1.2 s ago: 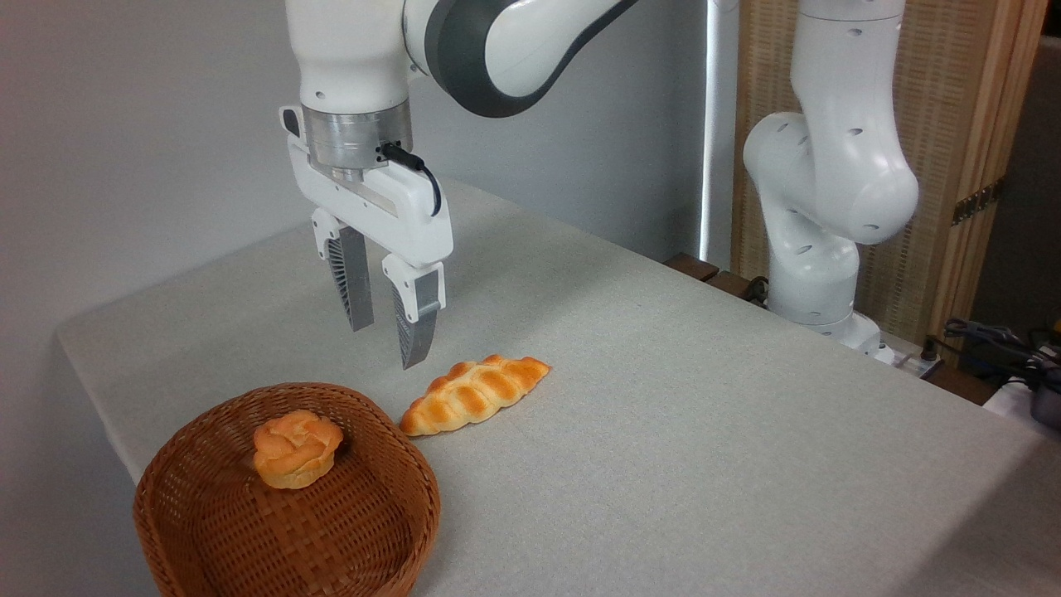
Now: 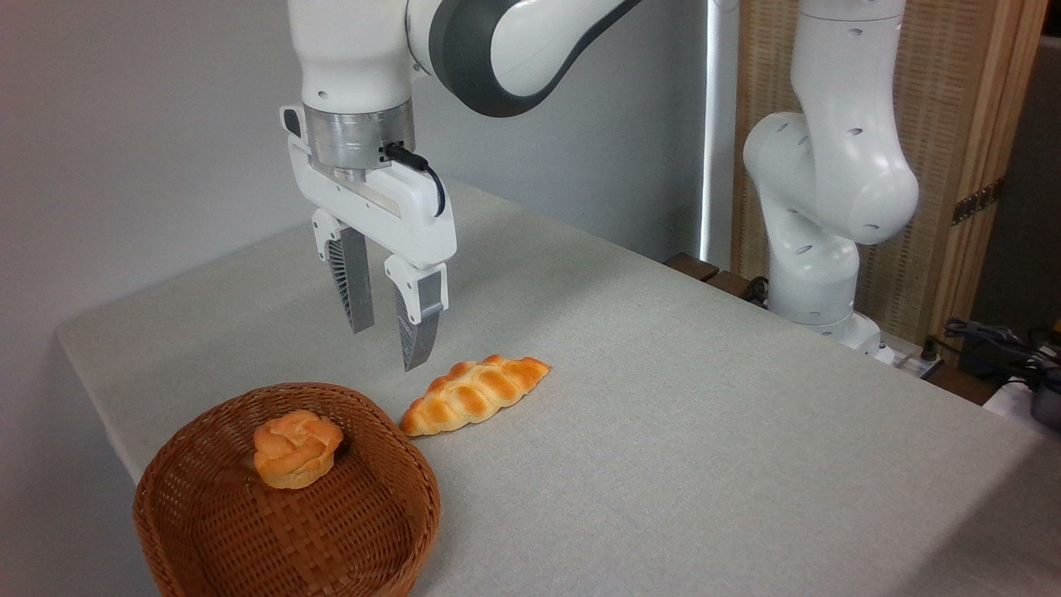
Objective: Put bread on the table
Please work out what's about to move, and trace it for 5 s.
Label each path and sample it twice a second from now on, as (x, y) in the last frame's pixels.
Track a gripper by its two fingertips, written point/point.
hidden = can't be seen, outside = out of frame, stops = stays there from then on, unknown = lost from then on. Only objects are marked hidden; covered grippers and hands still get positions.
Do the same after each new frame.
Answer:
round braided bread bun: (297, 448) (297, 448) (297, 448) (296, 447) (290, 443) (285, 439) (282, 439) (283, 444) (308, 408) (401, 372) (456, 385)
robot gripper: (363, 328)/(414, 368) (360, 327)/(412, 367) (341, 331)/(392, 370) (301, 368)/(350, 410) (290, 392)/(337, 435) (279, 417)/(323, 461) (274, 433)/(312, 472) (279, 436)/(303, 461) (300, 391)/(330, 418) (387, 351)/(417, 377) (422, 346)/(457, 374)

